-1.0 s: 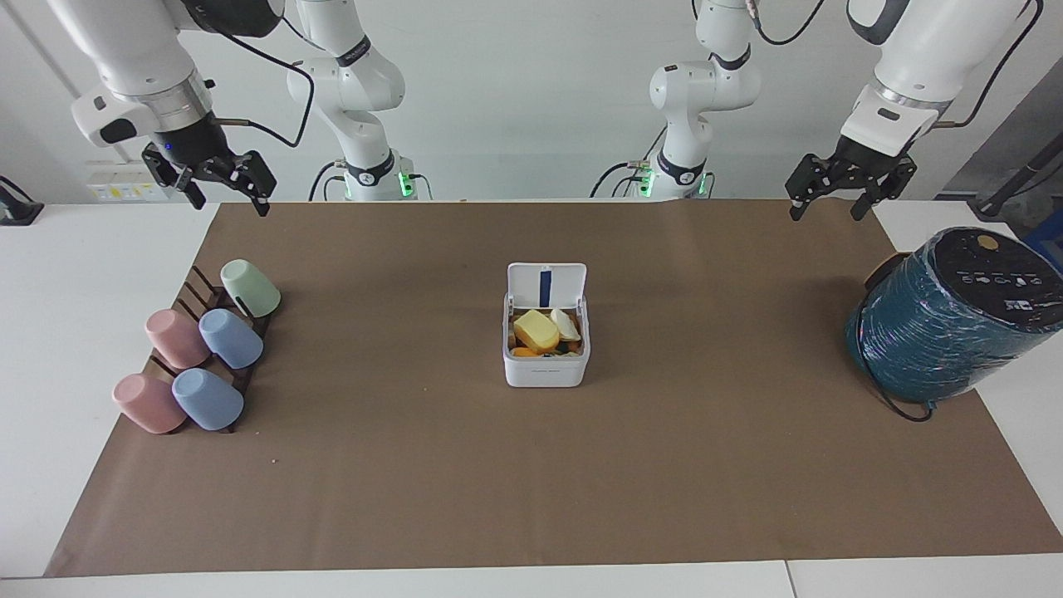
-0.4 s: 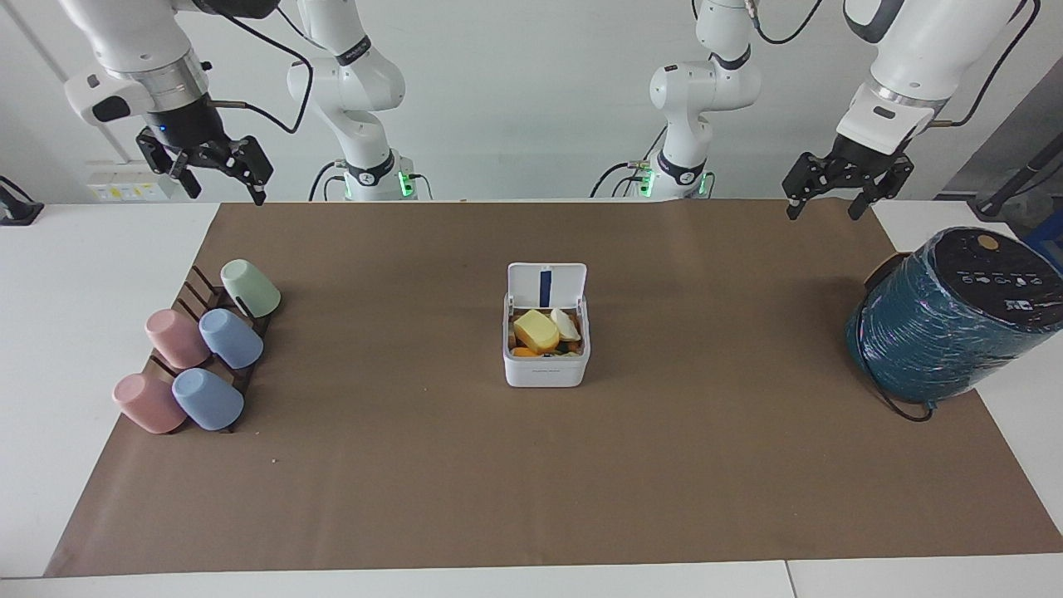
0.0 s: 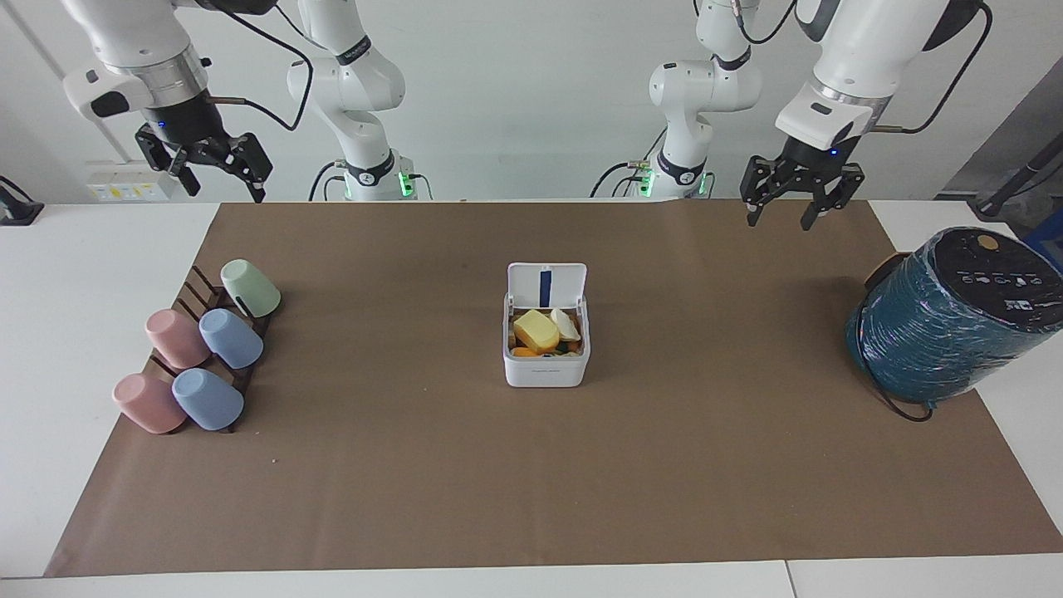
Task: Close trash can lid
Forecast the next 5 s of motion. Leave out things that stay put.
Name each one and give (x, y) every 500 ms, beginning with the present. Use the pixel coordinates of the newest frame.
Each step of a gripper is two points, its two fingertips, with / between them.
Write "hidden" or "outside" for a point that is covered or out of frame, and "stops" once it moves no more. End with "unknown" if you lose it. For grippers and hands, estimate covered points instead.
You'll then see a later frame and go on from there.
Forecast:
white trash can lid: (546, 286) (546, 286) (546, 286) (546, 286) (546, 297) (546, 317) stops
robot's left gripper: (752, 222)/(805, 225) (666, 233)/(669, 233) (589, 222)/(589, 222) (556, 254)/(556, 255) (555, 290)/(555, 290) (552, 331)/(553, 332) (549, 345)/(549, 346) (559, 329)/(559, 329) (617, 306)/(619, 306) (664, 302)/(705, 302) (737, 271)/(791, 270)

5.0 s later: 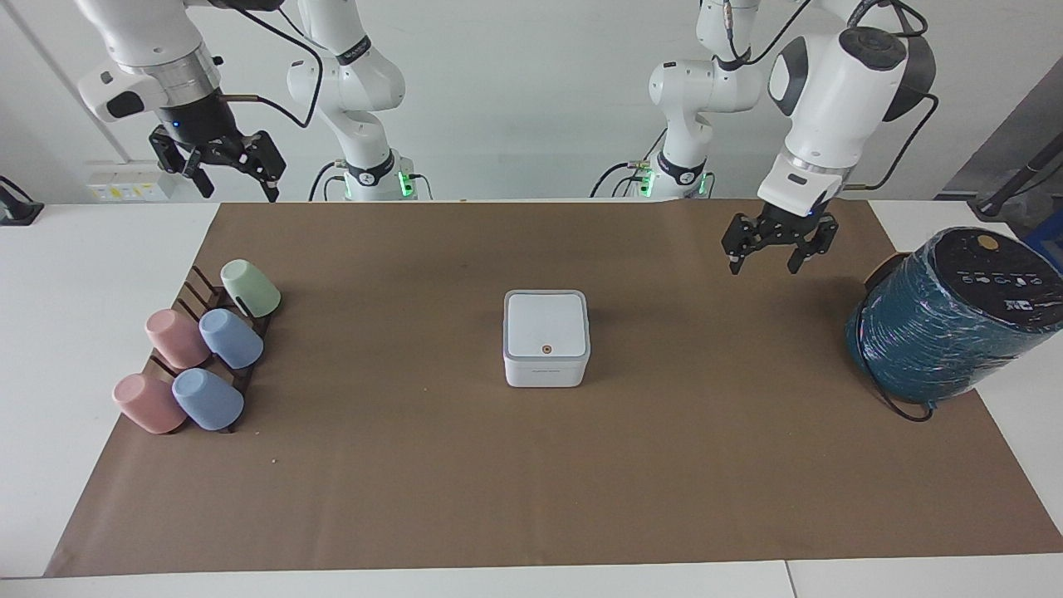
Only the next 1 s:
robot's left gripper: (737, 271)/(791, 270) (799, 230)/(859, 229) (814, 214)/(871, 212)

